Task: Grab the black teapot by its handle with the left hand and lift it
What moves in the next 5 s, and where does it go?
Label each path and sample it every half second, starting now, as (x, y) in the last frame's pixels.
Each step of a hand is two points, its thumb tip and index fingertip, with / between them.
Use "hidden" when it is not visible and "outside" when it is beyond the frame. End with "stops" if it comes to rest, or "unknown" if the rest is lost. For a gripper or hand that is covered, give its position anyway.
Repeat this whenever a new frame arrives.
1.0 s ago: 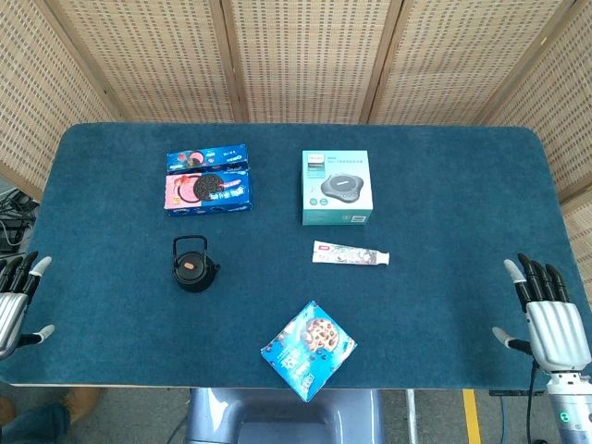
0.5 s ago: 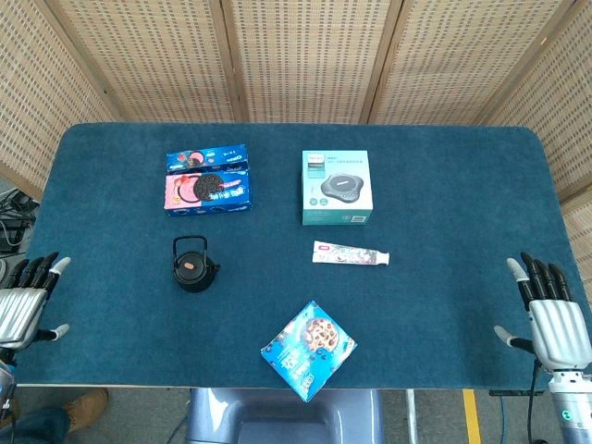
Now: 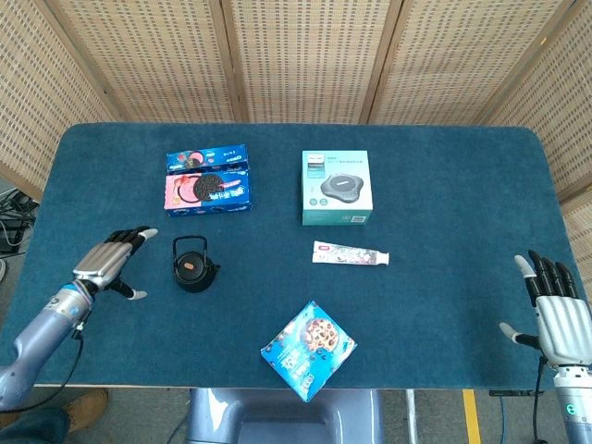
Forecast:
left robot hand: (145, 294)/(156, 230) (185, 279)/(190, 222) (185, 282)/(190, 224) (186, 287)/(194, 226) (175, 319)/(198, 258) (167, 337)/(193, 293) (169, 332)/(191, 291) (177, 334)/(197, 291) (177, 339)/(197, 294) (177, 342)/(197, 295) (178, 344)/(196, 297)

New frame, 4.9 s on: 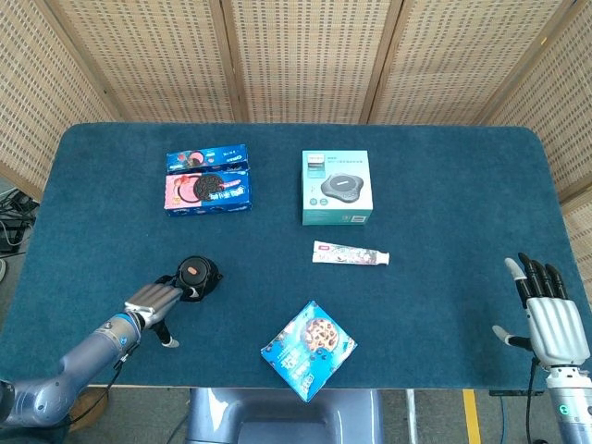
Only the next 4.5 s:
black teapot: (197, 277) (196, 280) (196, 282) (191, 293) (187, 304) (174, 299) (168, 294) (170, 294) (161, 305) (159, 303)
left robot hand: (178, 344)/(196, 296) (178, 346)/(194, 299) (179, 344)/(192, 313) (180, 339)/(178, 315) (177, 328)/(163, 309) (181, 315)/(150, 299) (177, 298)/(146, 297) (173, 290)/(147, 298) (169, 287)/(145, 296) (168, 283)/(144, 294)

